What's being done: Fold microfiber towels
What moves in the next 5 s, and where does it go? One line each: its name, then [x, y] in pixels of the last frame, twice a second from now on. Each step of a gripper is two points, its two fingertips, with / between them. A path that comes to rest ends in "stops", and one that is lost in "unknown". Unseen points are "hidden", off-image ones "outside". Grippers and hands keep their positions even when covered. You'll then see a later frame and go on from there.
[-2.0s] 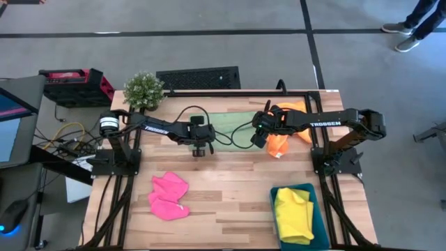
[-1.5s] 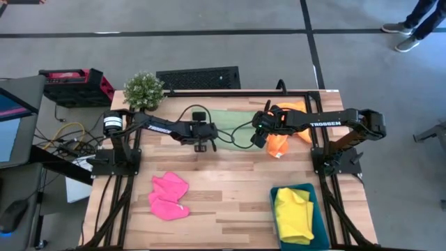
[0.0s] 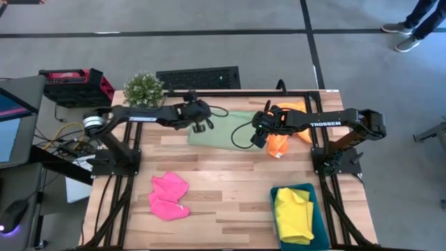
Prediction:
green microfiber towel: [227, 130] [227, 130] [227, 130] [227, 130] [227, 130] [227, 130] [228, 130] [232, 130] [239, 130] [246, 130] [247, 130]
robot's left gripper: [201, 106]/[202, 110] [198, 135]/[198, 140] [197, 139]/[197, 144] [193, 139]/[193, 143] [194, 140]/[194, 140] [197, 138]/[197, 138] [201, 136]/[201, 136] [212, 131]/[212, 131] [236, 133]/[236, 133] [248, 135]/[248, 135] [249, 136]/[249, 136]
robot's right gripper: [257, 129]/[261, 123] [255, 138]/[258, 131] [253, 145]/[255, 138] [253, 145]/[255, 138] [254, 145]/[256, 138] [255, 145]/[257, 138] [257, 145]/[259, 138] [260, 141]/[262, 134] [264, 139]/[266, 132] stops

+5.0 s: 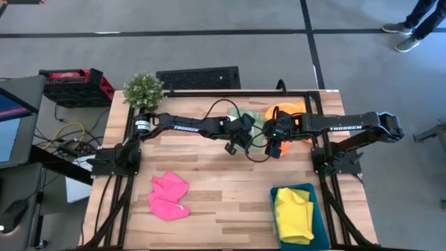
robot's left gripper: [249, 136]/[249, 136] [250, 134]/[248, 138] [243, 131]/[241, 136] [224, 130]/[223, 137] [219, 129]/[219, 135] stops
robot's right gripper: [267, 139]/[269, 132] [267, 139]/[269, 132] [266, 139]/[268, 132] [248, 140]/[250, 133] [248, 136]/[249, 129] [257, 130]/[260, 123] [257, 143]/[258, 136] [255, 151]/[254, 144] [254, 151]/[253, 144] [254, 152]/[252, 145] [254, 148]/[254, 148]

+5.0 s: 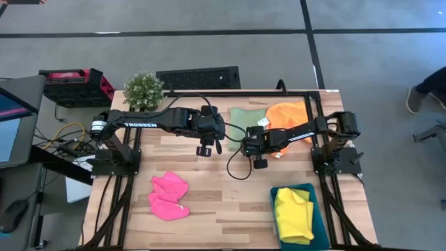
green microfiber towel: [247, 130] [248, 137] [254, 150] [270, 170] [287, 189] [294, 203] [299, 212] [299, 214] stops
robot's left gripper: [217, 130]/[216, 136] [216, 133]/[215, 140] [215, 140]/[214, 146] [215, 142]/[214, 149] [217, 142]/[216, 149] [218, 141]/[218, 147] [219, 141]/[219, 147] [224, 154]/[222, 160] stops
robot's right gripper: [254, 148]/[254, 148] [255, 154]/[255, 153] [263, 158]/[263, 158] [286, 176]/[286, 176] [303, 204]/[303, 204] [303, 224]/[303, 224] [308, 239]/[307, 238] [307, 237]/[307, 236] [307, 238]/[306, 234] [309, 238]/[307, 230] [298, 201]/[298, 194]

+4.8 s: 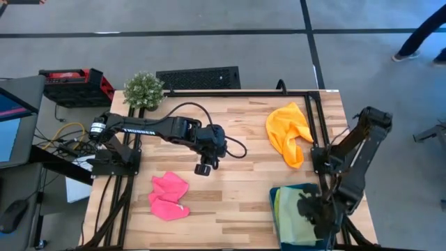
robot's right gripper: [307, 222]/[305, 214] [294, 170]/[298, 163] [291, 165]/[295, 159] [294, 166]/[296, 161] [295, 169]/[297, 164] [295, 169]/[297, 163] [295, 167]/[296, 164] [291, 160]/[292, 159] [294, 157]/[294, 157] [294, 166]/[295, 160] [297, 169]/[297, 162]

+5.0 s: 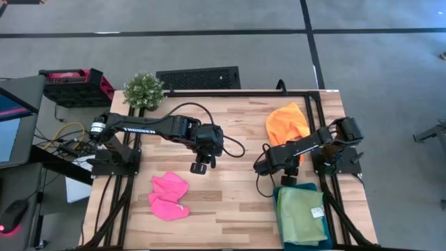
orange microfiber towel: [289, 132] [289, 132] [287, 130] [284, 127] [281, 125] [280, 124] [280, 124] [280, 124] [278, 123] stops
robot's left gripper: [214, 153]/[213, 159] [215, 153]/[213, 159] [215, 153]/[213, 159] [213, 153]/[211, 159] [234, 153]/[232, 159] [261, 145]/[262, 151] [275, 142]/[278, 147] [273, 134]/[277, 139] [264, 130]/[269, 134] [260, 132]/[264, 135] [258, 131]/[260, 132]
robot's right gripper: [297, 169]/[297, 162] [296, 166]/[296, 163] [288, 154]/[288, 153] [279, 140]/[279, 140] [285, 129]/[285, 129] [286, 118]/[286, 118] stops

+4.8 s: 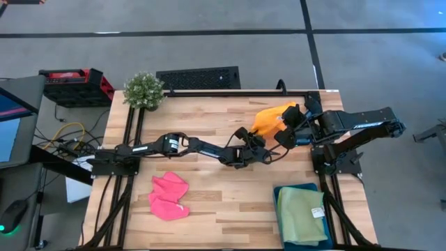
orange microfiber towel: [276, 123] [274, 123] [272, 123] [264, 120] [253, 111] [242, 99] [242, 102] [233, 128] [231, 137] stops
robot's left gripper: [257, 130]/[261, 134] [258, 131]/[258, 131] [248, 131]/[248, 131] [233, 110]/[233, 110] [219, 88]/[219, 88] [214, 64]/[214, 64] [208, 94]/[208, 94] [206, 134]/[206, 134] [204, 166]/[204, 166] [204, 158]/[204, 158] [202, 138]/[202, 138]
robot's right gripper: [285, 115]/[285, 115] [285, 115]/[286, 115] [290, 119]/[290, 119] [291, 120]/[291, 119] [288, 102]/[288, 101] [284, 73]/[284, 73] [278, 99]/[278, 99] [275, 133]/[275, 133] [270, 160]/[271, 160] [264, 152]/[264, 152] [261, 131]/[262, 131]

